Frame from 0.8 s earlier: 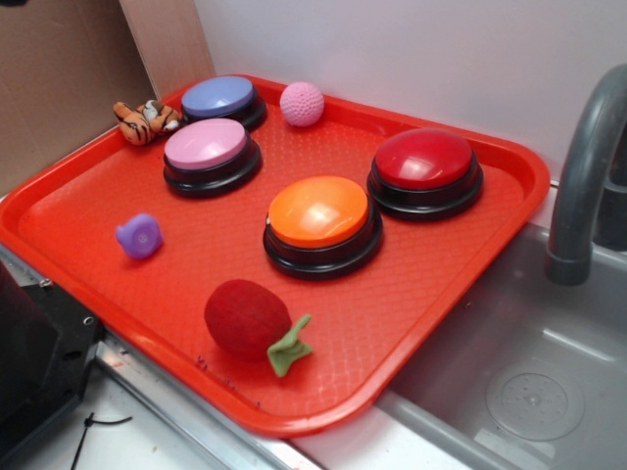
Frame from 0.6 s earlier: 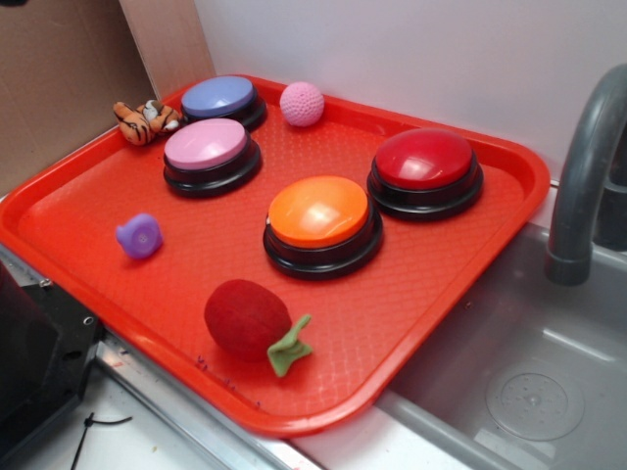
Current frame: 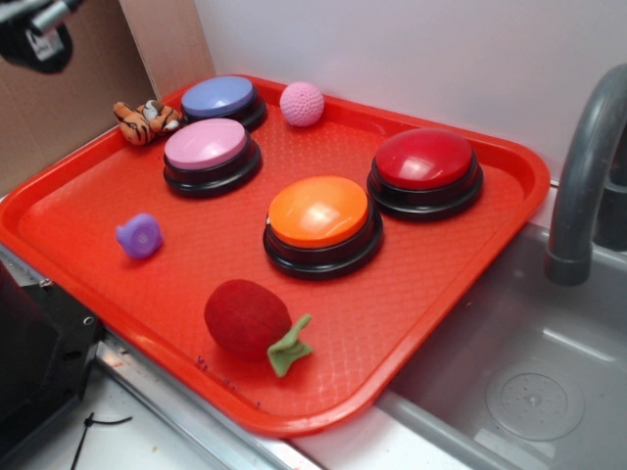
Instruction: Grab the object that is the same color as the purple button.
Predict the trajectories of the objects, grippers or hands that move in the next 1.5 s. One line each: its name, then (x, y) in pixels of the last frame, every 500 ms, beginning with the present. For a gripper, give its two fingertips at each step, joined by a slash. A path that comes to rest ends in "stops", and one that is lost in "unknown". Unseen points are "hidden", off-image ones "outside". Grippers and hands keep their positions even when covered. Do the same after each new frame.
robot's right gripper: (8, 46)/(63, 63) (52, 139)/(108, 157) (92, 208)/(151, 229) (127, 237)/(182, 260)

